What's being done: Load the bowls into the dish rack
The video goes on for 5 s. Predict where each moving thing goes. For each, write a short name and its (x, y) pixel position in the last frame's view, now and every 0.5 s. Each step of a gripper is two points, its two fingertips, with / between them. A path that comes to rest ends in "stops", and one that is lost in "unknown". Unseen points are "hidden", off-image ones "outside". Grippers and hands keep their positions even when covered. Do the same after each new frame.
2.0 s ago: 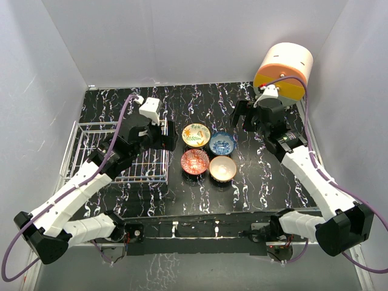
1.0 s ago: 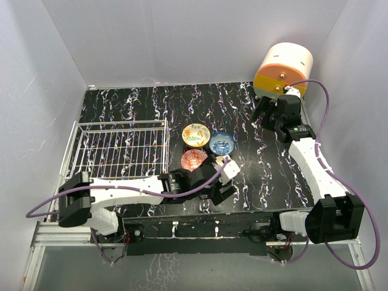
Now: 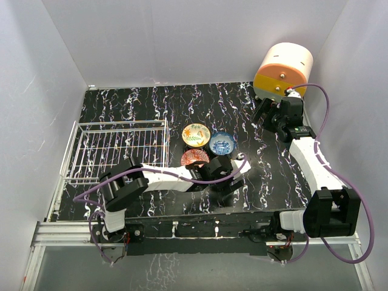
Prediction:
cream bowl with striped outside: (222, 169) (222, 169) (222, 169) (222, 167) hidden (154, 107) (137, 130) (144, 136) (148, 136) (152, 137) (155, 138)
robot's left gripper: (226, 171)/(234, 187) (226, 173)/(233, 187) (230, 176)/(232, 181) (233, 176)/(234, 179) (234, 149)/(236, 152) (163, 106)/(166, 107) (143, 122)/(144, 121) (146, 126)/(146, 124) (147, 126)/(147, 125) (145, 133)/(146, 128) (142, 135)/(144, 127)

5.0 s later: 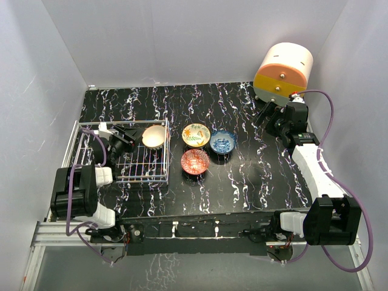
cream bowl with striped outside: (155, 138) (155, 138) (155, 138) (155, 138) (155, 138) (155, 138) (155, 138) (154, 138) (150, 136) (146, 143) (143, 148)
robot's left gripper: (142, 136)/(144, 128) (131, 125)/(139, 116) (133, 141)/(143, 133) (142, 136)/(154, 135) (136, 136)/(151, 135) (137, 142)/(148, 138) (140, 141)/(148, 138) (144, 141)/(146, 140) (138, 141)/(139, 140) (130, 143)/(132, 143) (125, 151)/(133, 148)

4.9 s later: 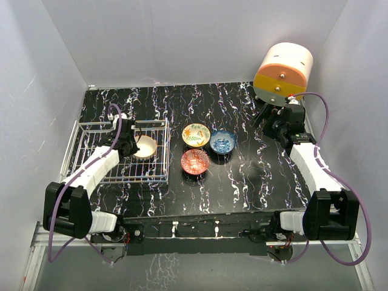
cream bowl with striped outside: (144, 148) (141, 150) (141, 150) (141, 150) hidden hidden hidden (140, 141) (147, 139) (150, 140) (146, 145)
robot's left gripper: (129, 150)/(131, 149) (118, 153)/(134, 147) (125, 140)/(142, 138) (147, 151)/(159, 152) (147, 153)/(156, 154) (149, 155)/(152, 155) (148, 152)/(150, 152) (157, 130)/(158, 129) (150, 133)/(150, 132) (151, 132)/(151, 132) (145, 137)/(145, 136)

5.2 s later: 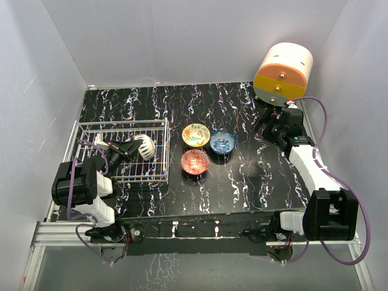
cream bowl with striped outside: (144, 147) (139, 149) (136, 152) (133, 153) (133, 153) (133, 153) hidden hidden hidden hidden hidden
robot's left gripper: (142, 140)/(142, 140) (133, 146)/(132, 142) (125, 153)/(129, 141) (112, 151)/(123, 137) (119, 140)/(137, 132) (141, 149)/(161, 146) (134, 152)/(155, 148) (119, 154)/(139, 147) (105, 157)/(124, 145) (104, 157)/(121, 144) (96, 155)/(112, 140)

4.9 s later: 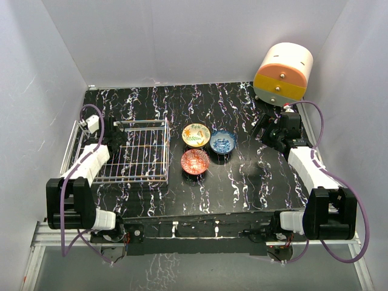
robot's left gripper: (101, 154)/(118, 141) (92, 156)/(107, 141) (87, 155)/(101, 139) (89, 149)/(104, 134) (91, 143)/(107, 128) (132, 128)/(154, 124) (196, 153)/(214, 167) (198, 159)/(214, 172) (196, 167)/(208, 177) (202, 167)/(203, 168) (210, 163)/(212, 164)

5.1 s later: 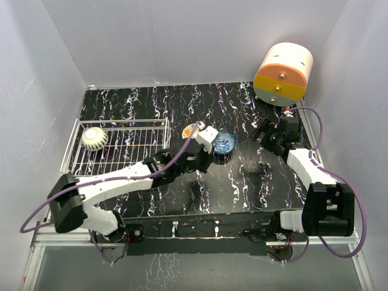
red patterned bowl with blue zigzag outside: hidden (153, 118) (143, 140) (152, 149) (150, 150) (146, 150) (143, 150) (141, 149) (137, 152) (136, 153) (125, 152)
robot's left gripper: (213, 155)/(214, 156) (162, 120)/(164, 120) (146, 133)/(147, 132) (153, 138)/(153, 137) (152, 141)/(152, 140) (147, 143)/(148, 142) (142, 146)/(145, 141) (136, 150)/(142, 140) (131, 153)/(139, 140) (119, 146)/(132, 132) (112, 144)/(127, 131)

